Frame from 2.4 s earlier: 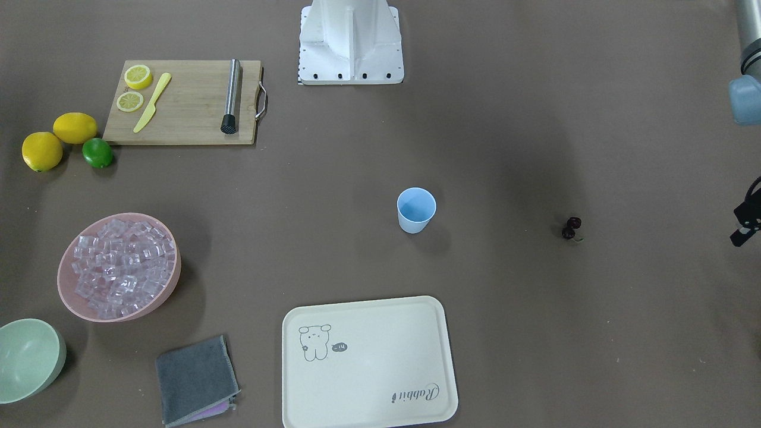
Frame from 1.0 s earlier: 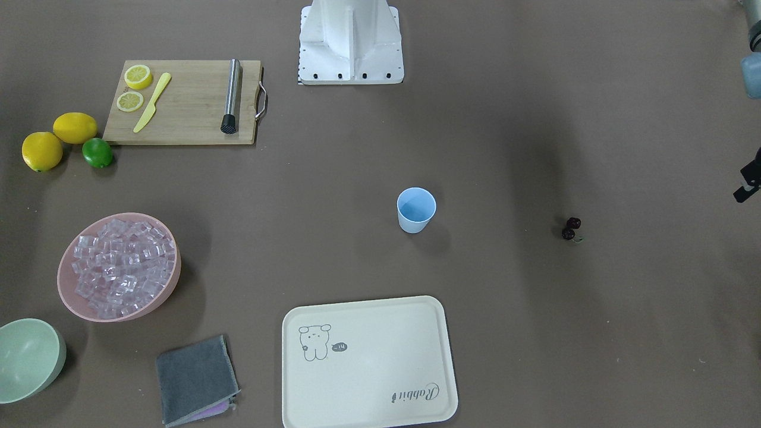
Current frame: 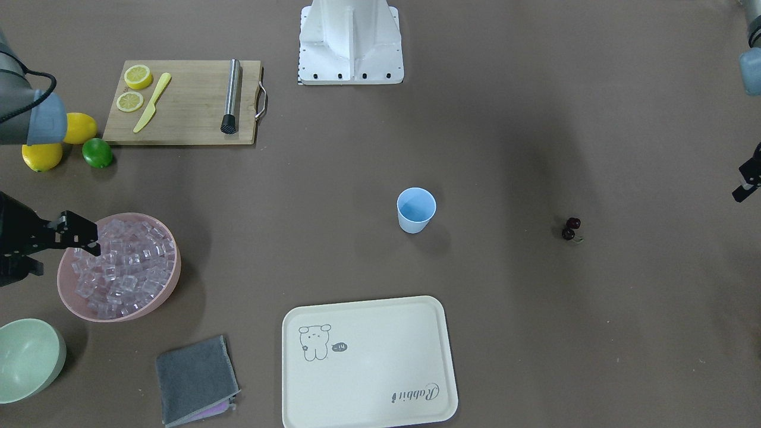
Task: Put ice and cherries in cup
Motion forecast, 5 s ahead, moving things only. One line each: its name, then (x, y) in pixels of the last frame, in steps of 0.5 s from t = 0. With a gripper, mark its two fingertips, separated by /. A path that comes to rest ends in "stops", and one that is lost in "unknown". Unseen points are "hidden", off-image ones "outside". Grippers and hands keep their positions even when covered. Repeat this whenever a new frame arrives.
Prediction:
robot's left gripper: outside/(740, 199) outside/(739, 199) outside/(738, 200) outside/(738, 203) outside/(739, 205) outside/(739, 206) outside/(739, 206) outside/(739, 206) outside/(739, 206) outside/(739, 210) outside/(740, 214)
robot's right gripper: (99, 253)/(46, 271) (132, 257)/(85, 274) (143, 258)/(96, 274) (143, 257)/(102, 271) (138, 260)/(111, 270) (133, 263)/(118, 268) (130, 264)/(122, 267) (140, 262)/(113, 272) (151, 264)/(103, 281) (151, 267)/(108, 282) (140, 273)/(126, 278)

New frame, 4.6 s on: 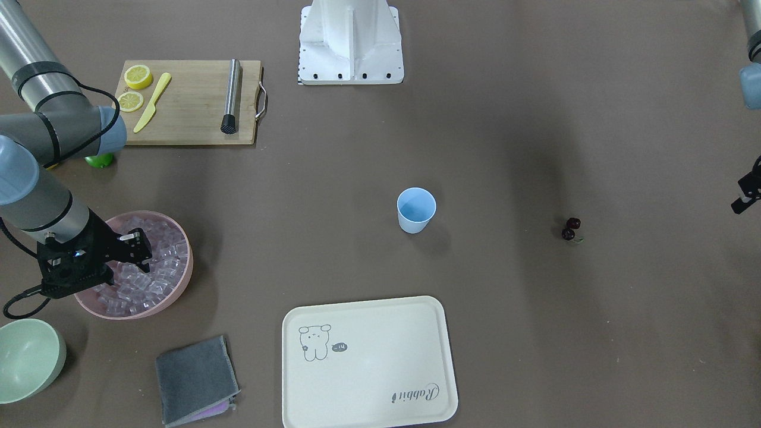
clear ice cube: (132, 272) (132, 275) (144, 269) (163, 258) (257, 235) (356, 211) (421, 197) (421, 204) (418, 211) stops
robot's left gripper: outside/(739, 210) outside/(740, 215) outside/(740, 217) outside/(739, 217) outside/(739, 217) outside/(739, 217) outside/(741, 221) outside/(744, 224) stops
robot's right gripper: (150, 268)/(111, 282) (140, 273)/(126, 278) (136, 274)/(121, 279) (187, 250)/(171, 255) (309, 221)/(293, 225) (388, 210)/(374, 213) (430, 205)/(417, 209) (434, 206)/(419, 211) (434, 212)/(396, 222) (319, 250)/(268, 265) (165, 274)/(112, 299)

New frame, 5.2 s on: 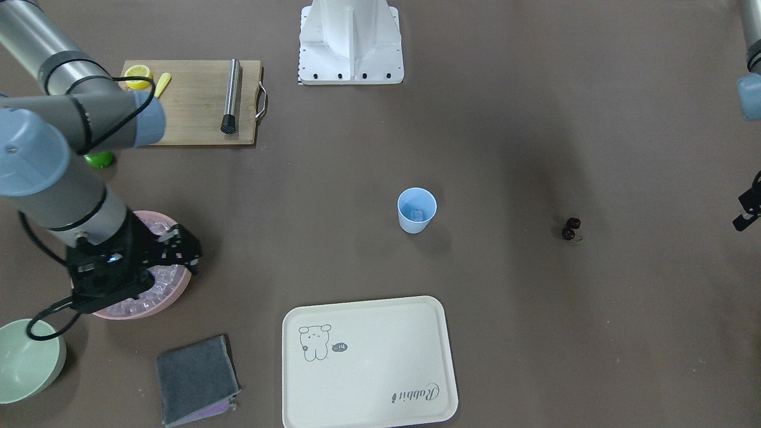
clear ice cube: hidden hidden hidden (146, 279) (146, 279) (142, 279) (181, 265) (276, 233) (372, 201) (429, 185) (420, 195)
robot's left gripper: outside/(739, 227) outside/(738, 226) outside/(740, 227) outside/(744, 232) outside/(743, 232) outside/(743, 233) outside/(742, 232) outside/(742, 234) outside/(742, 236) outside/(742, 241) outside/(741, 243)
robot's right gripper: (142, 273)/(90, 300) (146, 272)/(101, 299) (166, 266)/(125, 291) (167, 270)/(140, 287) (155, 278)/(144, 285) (152, 277)/(142, 284) (232, 263)/(221, 269) (358, 220)/(348, 224) (427, 183)/(417, 187) (438, 190)/(427, 193) (421, 207)/(411, 210)

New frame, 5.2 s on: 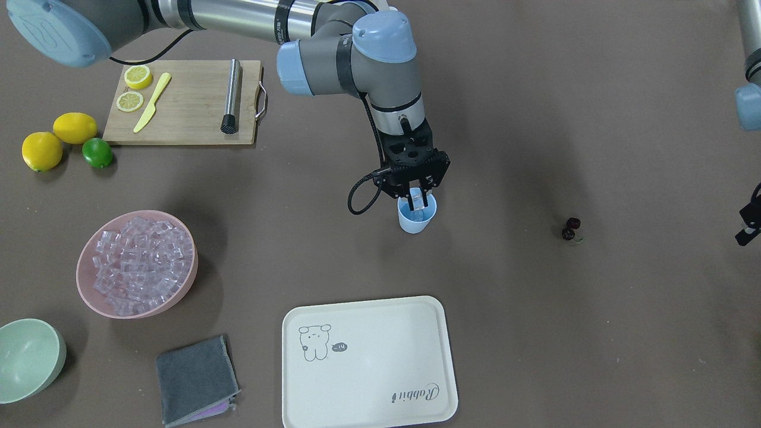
clear ice cube: (417, 199) (418, 207) (419, 215) stops
robot's right gripper: (419, 209)/(409, 212) (432, 200)/(399, 209) (401, 201)/(355, 213) (263, 227)/(214, 241) (215, 246)/(160, 265) (167, 255)/(110, 278) (141, 256)/(86, 279) (175, 267)/(128, 292) (182, 271)/(138, 299) (177, 274)/(139, 300) (171, 281)/(147, 297)

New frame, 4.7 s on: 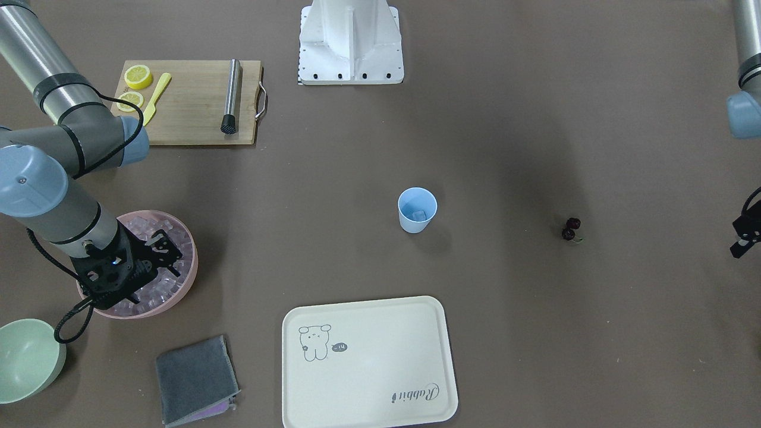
clear ice cube: (153, 290) (149, 291) (148, 291) (217, 263) (285, 235) (329, 220) (367, 209) (406, 198) (416, 200) (418, 206) (420, 213)
robot's left gripper: outside/(735, 253) outside/(736, 252) outside/(734, 253) outside/(716, 254) (745, 272)/(692, 255) (729, 272)/(677, 253) (714, 268)/(664, 248) (705, 263)/(657, 245) (700, 257)/(653, 238) (656, 235)/(614, 219) (615, 224)/(577, 212)
robot's right gripper: (174, 278)/(143, 299) (165, 286)/(151, 295) (151, 287)/(136, 296) (157, 263)/(143, 273) (281, 228)/(266, 236) (393, 206)/(380, 212) (419, 194)/(407, 199) (421, 196)/(409, 201) (428, 193)/(407, 201) (432, 191)/(389, 209) (271, 214)/(220, 239)

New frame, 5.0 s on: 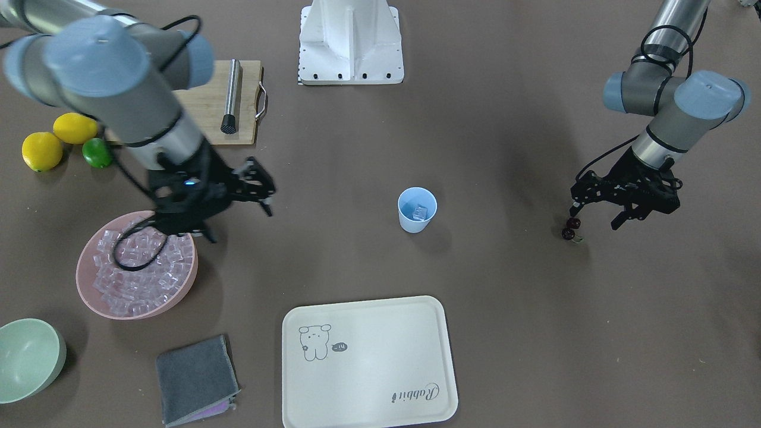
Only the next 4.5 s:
pair of dark cherries: (572, 228) (572, 228) (572, 228) (568, 229) (563, 229) (544, 225) (496, 213) (437, 199) (423, 198) (418, 208)
robot's left gripper: (615, 224)/(576, 211) (595, 219)/(558, 207) (585, 222)/(552, 212) (579, 224)/(557, 217) (571, 223)/(561, 220) (560, 220)/(551, 217) (487, 195)/(478, 192) (432, 182)/(422, 179) (430, 188)/(421, 186) (428, 190)/(415, 186)
robot's right gripper: (263, 214)/(213, 239) (97, 195)/(44, 224) (41, 196)/outside (12, 195)/outside (4, 197)/outside outside outside outside outside outside

